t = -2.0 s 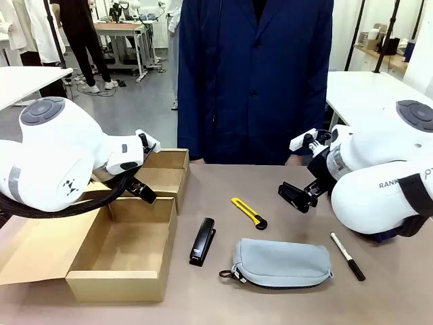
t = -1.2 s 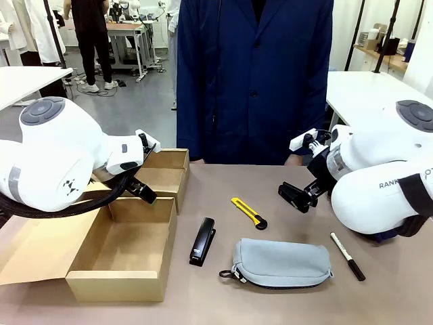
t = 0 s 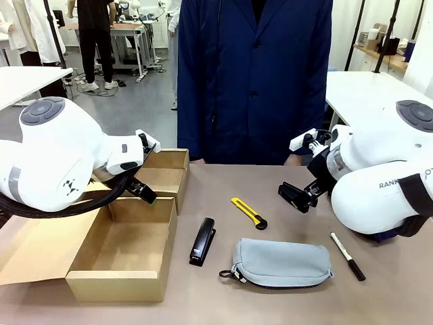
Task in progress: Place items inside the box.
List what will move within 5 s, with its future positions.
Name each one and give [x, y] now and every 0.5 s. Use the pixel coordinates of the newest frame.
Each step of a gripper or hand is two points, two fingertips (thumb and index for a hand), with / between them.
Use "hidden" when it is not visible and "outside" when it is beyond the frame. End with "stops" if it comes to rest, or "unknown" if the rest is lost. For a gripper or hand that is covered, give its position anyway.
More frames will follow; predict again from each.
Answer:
navy blue pencil pouch: [363, 207] [363, 207] [363, 207] [363, 207] [363, 207] [364, 208] [364, 208] [367, 208] [342, 164] [260, 139] [229, 141]
human hand on the left: [204, 173]/[198, 183] [204, 173]/[198, 183] [204, 173]/[198, 183] [204, 173]/[198, 183] [204, 173]/[198, 183] [204, 172]/[198, 183] [204, 172]/[198, 182] [204, 171]/[198, 181] [211, 160]/[206, 167] [252, 103]/[232, 141] [214, 119]/[206, 129]
human hand on the right: [283, 169]/[290, 180] [283, 169]/[290, 180] [283, 169]/[290, 180] [283, 169]/[290, 180] [283, 169]/[290, 180] [315, 188]/[335, 197] [347, 207]/[381, 214] [373, 208]/[394, 222] [350, 162]/[370, 169] [267, 124]/[292, 139] [239, 127]/[248, 139]
robot's left gripper: [157, 202]/[134, 187] [160, 197]/[137, 183] [86, 155]/[74, 156] outside outside outside stops
robot's right gripper: [317, 188]/[294, 204] [316, 185]/[291, 198] [399, 158]/[382, 149] outside outside outside outside outside outside outside outside/[410, 165]

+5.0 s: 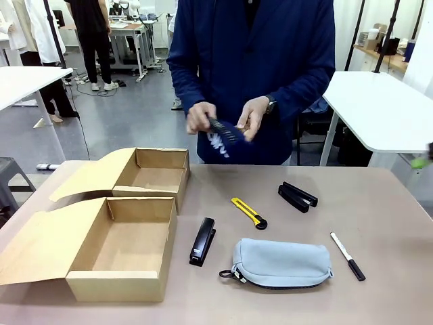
navy blue pencil pouch: [229, 141] [158, 163] [165, 169] [168, 171] stops
black stapler with silver magazine: [298, 197] [298, 197] [298, 197] [298, 197] [298, 197] [298, 197] [297, 197] [297, 197] [296, 196] [302, 188] [363, 194]
human hand on the left: [214, 119]/[206, 129] [154, 150]/[140, 158] [159, 166]/[145, 174] [161, 168]/[146, 177] [177, 142]/[169, 148] outside outside outside outside [196, 153]/[194, 160] [217, 169]/[213, 183]
human hand on the right: [239, 127]/[248, 139] [269, 157]/[273, 161] [278, 164]/[283, 170] [279, 167]/[285, 174] [277, 167]/[283, 175] [274, 167]/[280, 175] [273, 167]/[279, 175] [273, 167]/[279, 175] [273, 167]/[279, 175] [284, 167]/[290, 176] [286, 167]/[292, 175]
robot's right gripper: outside/[410, 165] [342, 192]/[308, 188] [327, 189]/[295, 189] [331, 186]/[300, 188] [317, 185]/[288, 187] [310, 184]/[287, 192] [307, 188]/[289, 199] [299, 206]/[294, 209] [297, 203]/[296, 203] [308, 195]/[298, 198] [363, 202]/[349, 199]

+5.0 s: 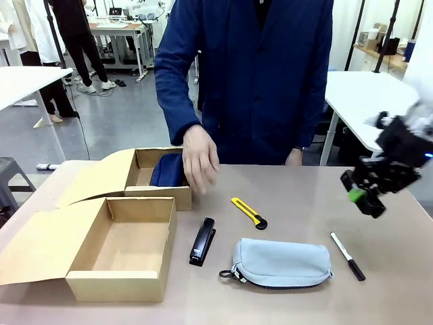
black stapler with silver magazine: [363, 194] [372, 198] [348, 210] [356, 209] [244, 228] [164, 235] [159, 234] [127, 234] [117, 232] [114, 244] [112, 263]
glossy black stapler: [202, 242] [202, 242] [204, 209] [161, 165] [145, 169] [142, 174] [142, 173] hidden hidden hidden hidden
human hand on the left: [217, 169]/[213, 183] [218, 231]/[206, 252] [215, 206]/[208, 226] [171, 163]/[165, 173] [154, 165]/[148, 176] [150, 171]/[144, 182] [154, 166]/[145, 174] outside outside outside outside
human hand on the right: [286, 167]/[292, 175] [290, 164]/[296, 171] [288, 165]/[294, 173] [288, 168]/[293, 177] outside outside outside [287, 168]/[292, 177] outside outside [279, 171]/[285, 181]
robot's right gripper: [363, 202]/[349, 199] [375, 207]/[362, 203] [346, 219]/[331, 214] [371, 221]/[354, 212] [246, 239]/[228, 232] [167, 244]/[149, 237] [162, 241]/[143, 235] [133, 240]/[114, 237] [119, 242]/[100, 240] [125, 237]/[95, 233] [131, 232]/[89, 225]

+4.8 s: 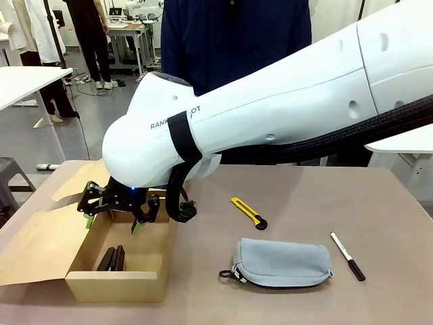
yellow utility knife: [249, 213] [249, 213] [249, 213] [249, 213] [246, 207] [211, 164] [157, 166] hidden hidden hidden hidden
human hand on the left: outside outside outside [262, 220]/[251, 224] [258, 210]/[254, 220] [220, 163]/[210, 174] [164, 161]/[150, 171] outside outside outside outside
human hand on the right: [277, 173]/[284, 182] [281, 169]/[287, 179] [287, 168]/[293, 177] [293, 166]/[299, 175] [294, 166]/[301, 175] [292, 167]/[298, 176] [289, 168]/[295, 177] [284, 168]/[291, 177] [280, 167]/[286, 176] stops
robot's right gripper: [130, 234]/[90, 228] [134, 226]/[92, 219] [201, 191]/[168, 165] [309, 130]/[311, 76] [390, 155]/[387, 110] outside/[427, 186] outside/[422, 175] outside/[421, 173] outside/[420, 174] [371, 208]/[348, 200] [315, 222]/[276, 228]

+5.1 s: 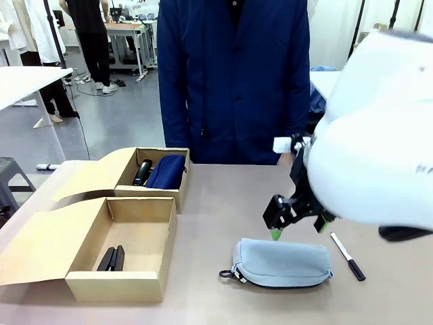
white marker with black cap: [348, 257] [348, 257] [348, 257] [348, 257] [341, 248] [305, 205] [270, 161] [236, 145] [228, 138] [152, 136] [142, 162]
human hand on the left: outside outside outside [201, 165]/[196, 175] [204, 162]/[199, 171] [213, 156]/[209, 163] [222, 150]/[219, 156] [233, 139]/[240, 156] [216, 137]/[230, 142] [144, 131]/[142, 140] [140, 158]/[135, 169]
human hand on the right: [277, 167]/[283, 177] [295, 158]/[302, 169] [312, 184]/[325, 199] [325, 241]/[347, 261] [328, 246]/[345, 265] [298, 204]/[306, 217] [268, 161]/[267, 170] [236, 141]/[239, 151] [235, 133]/[236, 140] [272, 155]/[277, 160] outside
robot's right gripper: [315, 230]/[275, 235] [328, 240]/[286, 239] [333, 219]/[294, 221] outside outside outside outside [387, 208]/[344, 201] [306, 240]/[262, 236] [308, 233]/[268, 226] [301, 233]/[263, 237]

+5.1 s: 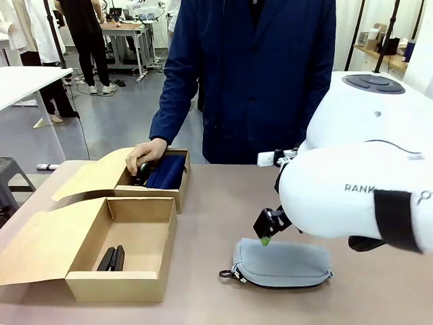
white marker with black cap: [140, 167] [134, 179] hidden hidden hidden hidden hidden hidden hidden hidden hidden
light blue pencil pouch: [281, 263] [281, 263] [281, 264] [281, 264] [281, 265] [281, 267] [281, 269] [280, 266] [288, 248] [300, 207] [300, 196]
human hand on the left: [139, 163]/[134, 175] [141, 169]/[135, 181] [143, 172]/[141, 183] outside outside outside outside outside [194, 162]/[189, 171] [143, 134]/[139, 150] [124, 125]/[127, 140]
human hand on the right: outside outside outside outside outside outside outside outside [265, 133]/[263, 149] [121, 150]/[111, 166] [97, 158]/[93, 186]
robot's right gripper: [298, 232]/[263, 242] [288, 244]/[282, 273] [288, 231]/[288, 264] [286, 240]/[290, 273] [279, 260]/[283, 290] [278, 263]/[281, 288] [278, 270]/[279, 280] [278, 271]/[279, 272] [286, 250]/[285, 251] [291, 207]/[290, 207] [290, 192]/[289, 191]

